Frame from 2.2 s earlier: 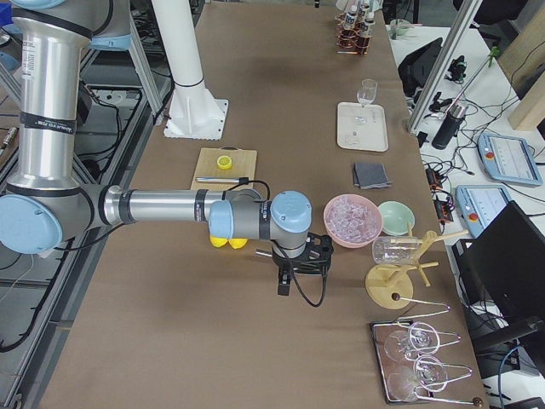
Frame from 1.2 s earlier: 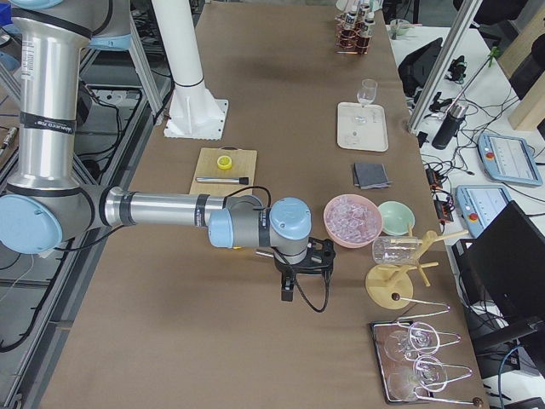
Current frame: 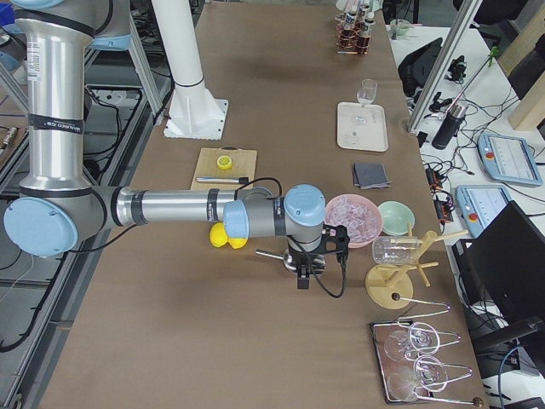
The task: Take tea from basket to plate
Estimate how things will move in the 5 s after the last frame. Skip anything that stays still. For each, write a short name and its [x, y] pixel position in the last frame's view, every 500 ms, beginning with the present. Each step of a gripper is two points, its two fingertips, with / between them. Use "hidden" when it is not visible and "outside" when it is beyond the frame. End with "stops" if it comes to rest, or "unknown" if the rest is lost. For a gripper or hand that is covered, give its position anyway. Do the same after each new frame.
copper wire basket: [353, 32] [353, 32] [353, 32] [353, 32] [353, 32] [353, 32] [353, 32] [354, 32] [355, 31] [349, 32] [333, 36]
tea bottle with white cap: [364, 34] [364, 34] [364, 34] [364, 34] [364, 34] [364, 34] [364, 34] [365, 34] [366, 33] [361, 35] [348, 38]
tea bottle with white cap: [347, 28] [347, 28] [347, 28] [347, 28] [347, 28] [347, 28] [347, 28] [348, 28] [349, 27] [342, 28] [326, 31]
tea bottle with white cap: [361, 23] [361, 23] [361, 23] [361, 23] [361, 23] [361, 23] [361, 23] [361, 23] [362, 22] [354, 22] [337, 23]
robot's left gripper: outside outside outside outside/[318, 2] outside outside outside outside outside outside outside
robot's right gripper: [304, 253]/[303, 283] [327, 216]/[332, 244] [326, 178]/[342, 198] [324, 139]/[344, 152] [321, 115]/[344, 122] [319, 105]/[343, 108] [316, 100]/[340, 103] [310, 97]/[334, 99] [306, 95]/[329, 97] stops

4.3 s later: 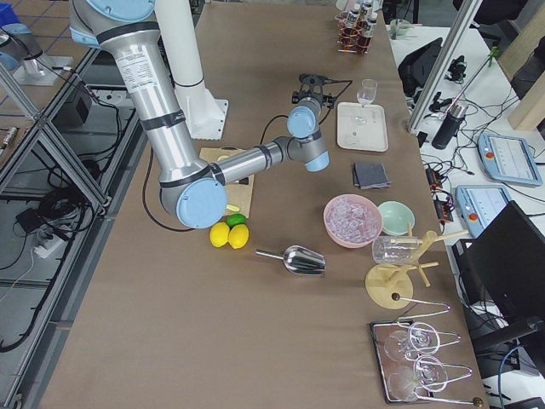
copper wire basket: [355, 31] [339, 34] [324, 38] [309, 50] [298, 85] [289, 97] [281, 108] stops
tea bottle with white cap: [367, 33] [353, 37] [340, 40] [327, 53] [314, 93] [305, 107] [295, 121] [293, 126] [293, 125] [294, 124] hidden
tea bottle with white cap: [349, 26] [333, 30] [317, 33] [302, 46] [289, 84] [282, 95] [274, 107] stops
tea bottle with white cap: [362, 21] [344, 23] [326, 24] [311, 35] [303, 71] [298, 84] [293, 97] stops
robot's left gripper: outside outside outside [319, 1]/outside [304, 42]/[309, 40] [293, 60]/[298, 58] [291, 66]/[296, 64] stops
robot's right gripper: [306, 93]/[329, 95] [306, 92]/[330, 94] [306, 92]/[330, 95] [306, 94]/[329, 96] [300, 110]/[324, 113] [292, 125]/[317, 128] [294, 123]/[318, 126] [297, 111]/[320, 114] [290, 101]/[311, 107] [285, 98]/[305, 104] [283, 98]/[303, 103]

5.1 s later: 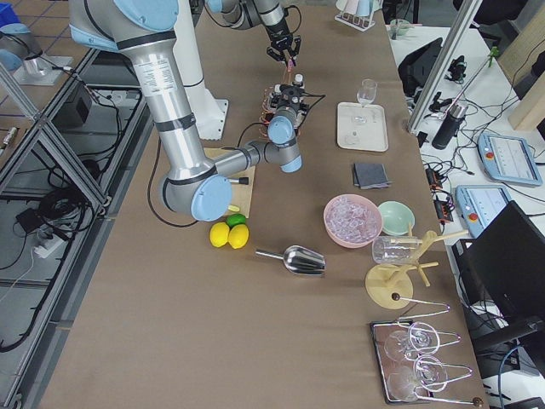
copper wire basket: [281, 111] [281, 110] [282, 109] [288, 105] [302, 95] [323, 71] [345, 47] [360, 32] [365, 32] [371, 33] [371, 33]
tea bottle with white cap: hidden hidden [297, 107] [314, 98] [344, 85] [355, 95] [367, 105] [373, 113] [368, 118] [363, 123] [363, 124]
tea bottle with white cap: [272, 109] [273, 108] [273, 108] [279, 103] [291, 93] [314, 68] [337, 43] [353, 28] [358, 28] [363, 29] [364, 29]
tea bottle with white cap: [293, 99] hidden hidden hidden hidden hidden hidden [369, 22] [374, 23] [380, 24] [381, 24]
robot's left gripper: [292, 68]/[297, 66] [292, 68]/[297, 66] [292, 68]/[297, 66] [296, 63]/[301, 61] [304, 51]/[309, 49] [321, 32]/[326, 30] [352, 0]/outside outside outside outside outside
robot's right gripper: [283, 97]/[303, 102] [289, 99]/[297, 101] [293, 86]/[301, 87] [309, 58]/[317, 60] [351, 52]/[360, 55] [394, 69]/[402, 72] [391, 77]/[398, 81] [379, 89]/[385, 93] [372, 96]/[378, 100] stops

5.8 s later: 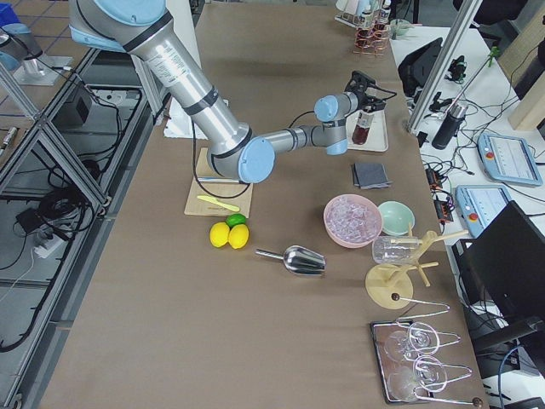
robot's left gripper: [293, 1]/[294, 7] [289, 5]/[288, 10] [289, 2]/[287, 8] outside/[287, 2] outside stops
robot's right gripper: [367, 89]/[385, 100] [374, 93]/[392, 104] [374, 103]/[393, 118] [330, 134]/[343, 154] [280, 195]/[283, 221] [260, 247]/[253, 274] [291, 257]/[281, 281] [302, 255]/[297, 281] [301, 258]/[300, 286] [306, 257]/[306, 285] [306, 258]/[306, 286]

